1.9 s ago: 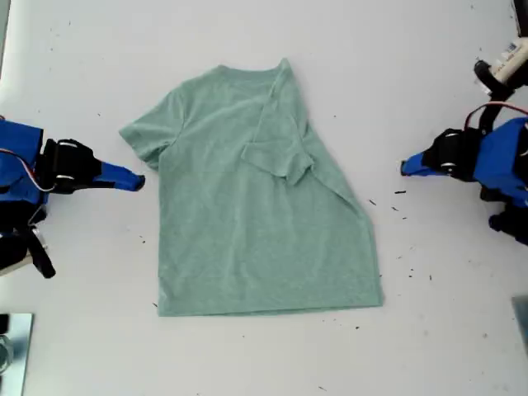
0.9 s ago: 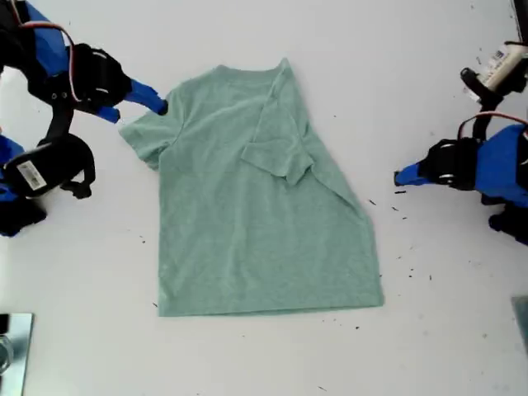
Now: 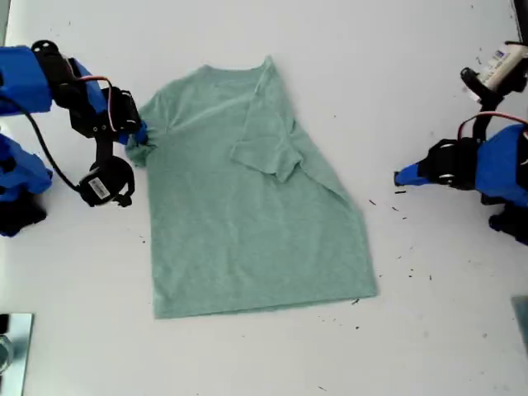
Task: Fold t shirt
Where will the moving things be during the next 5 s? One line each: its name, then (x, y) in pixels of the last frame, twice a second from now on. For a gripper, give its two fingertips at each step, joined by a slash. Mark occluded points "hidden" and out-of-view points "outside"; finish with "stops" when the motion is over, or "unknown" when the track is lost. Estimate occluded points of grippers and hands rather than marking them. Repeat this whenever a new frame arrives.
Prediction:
green t-shirt: (242, 204) (251, 204) (258, 209) (262, 211) (262, 211) (262, 211) (263, 212) (264, 213) (268, 214) (275, 218) (276, 219)
robot's left gripper: (140, 141)/(146, 140) (194, 102)/(194, 102) (274, 169)/(280, 172) (230, 91)/(242, 91) (143, 169)/(143, 169) stops
robot's right gripper: (402, 179)/(400, 179) (402, 182)/(400, 182) (401, 185)/(400, 185) (401, 188)/(399, 187) (403, 188)/(401, 187) (414, 179)/(389, 183) (384, 218)/(349, 233) (379, 250)/(367, 254) (392, 240)/(391, 241) (335, 250)/(334, 250) (311, 264)/(291, 280)

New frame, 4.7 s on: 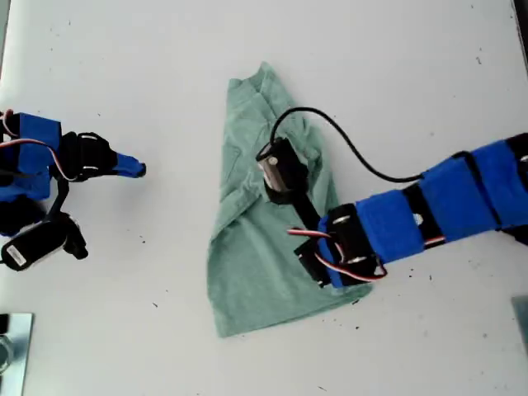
green t-shirt: (277, 219) (276, 219) (275, 219) (274, 219) (274, 219) (269, 218) (257, 213) (248, 203) (255, 199) stops
robot's left gripper: (145, 170)/(145, 170) (145, 171)/(145, 171) (145, 171)/(146, 171) (130, 199)/(130, 199) (149, 271)/(177, 278) (188, 284)/(213, 292) (165, 254)/(165, 254) (238, 267)/(239, 267) (263, 269)/(282, 280) (172, 189)/(179, 188) (133, 202)/(135, 202)
robot's right gripper: (321, 256)/(319, 257) (317, 258)/(295, 278) (399, 194)/(391, 197) (413, 182)/(410, 183) stops

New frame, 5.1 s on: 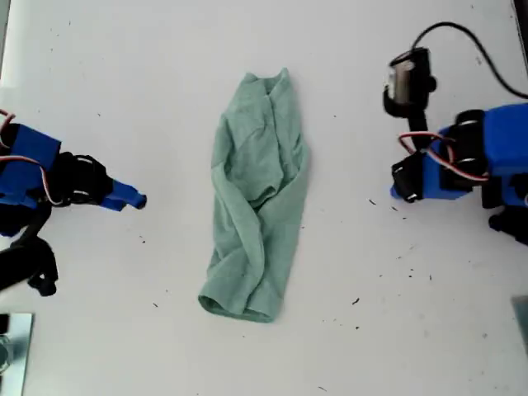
green t-shirt: (257, 198) (257, 198) (257, 198) (255, 202) (248, 219) (244, 223) (242, 188) (233, 146) (228, 136) stops
robot's left gripper: (132, 206)/(141, 205) (191, 252)/(214, 262) (194, 259)/(218, 271) (215, 276)/(231, 284) (222, 320)/(222, 320) (236, 340)/(236, 340) (240, 218)/(240, 218) (220, 136)/(239, 138) (160, 67)/(183, 58) (141, 126)/(142, 125) (144, 171)/(148, 168)
robot's right gripper: (403, 190)/(397, 192) (308, 248)/(276, 266) (297, 270)/(265, 287) (285, 284)/(259, 298) (284, 299)/(281, 301) (290, 311)/(287, 314) (275, 197)/(272, 199) (268, 115)/(239, 130) (341, 35)/(294, 33) (396, 113)/(390, 113) (411, 156)/(409, 155)

